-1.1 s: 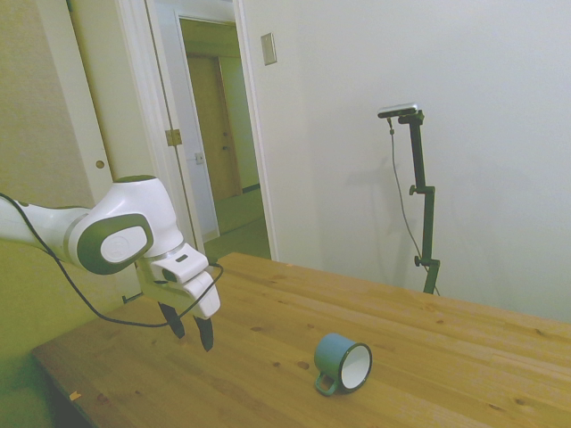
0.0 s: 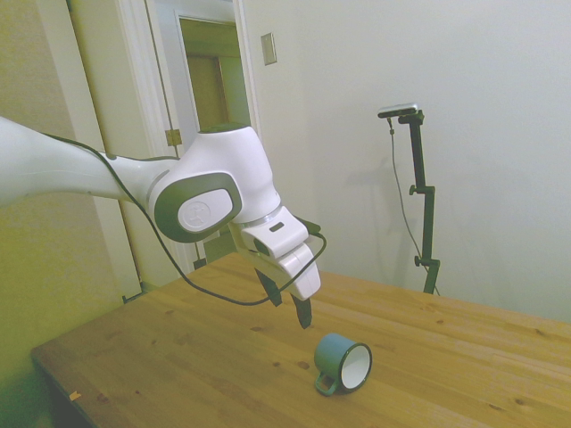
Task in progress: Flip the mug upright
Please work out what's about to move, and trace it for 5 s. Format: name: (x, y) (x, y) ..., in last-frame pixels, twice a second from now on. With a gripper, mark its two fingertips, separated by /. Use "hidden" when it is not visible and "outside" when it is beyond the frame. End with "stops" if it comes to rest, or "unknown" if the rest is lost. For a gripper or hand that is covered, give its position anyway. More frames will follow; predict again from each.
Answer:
gripper: (303, 323)/(277, 302) (341, 328)/(313, 305) (369, 344)/(338, 316) (376, 352)/(343, 323) (370, 358)/(338, 325) (358, 361)/(330, 327) (354, 363)/(327, 328) (346, 355)/(320, 320) (343, 353)/(319, 318) stops

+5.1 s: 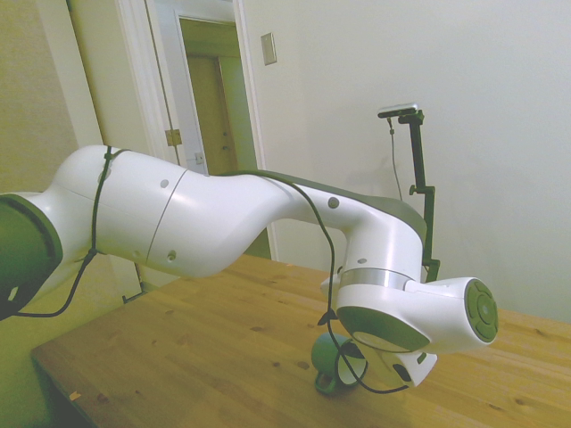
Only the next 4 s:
teal enamel mug: (339, 362) (330, 357) (335, 352) (336, 323) (332, 318) (342, 324) (349, 329) stops
gripper: (338, 350)/(319, 322) (334, 345)/(325, 330) (329, 331)/(329, 331) (323, 300)/(323, 300) (322, 298)/(322, 298) (331, 307)/(331, 307) (334, 310)/(334, 310) (336, 311)/(332, 310) (332, 304)/(320, 298)

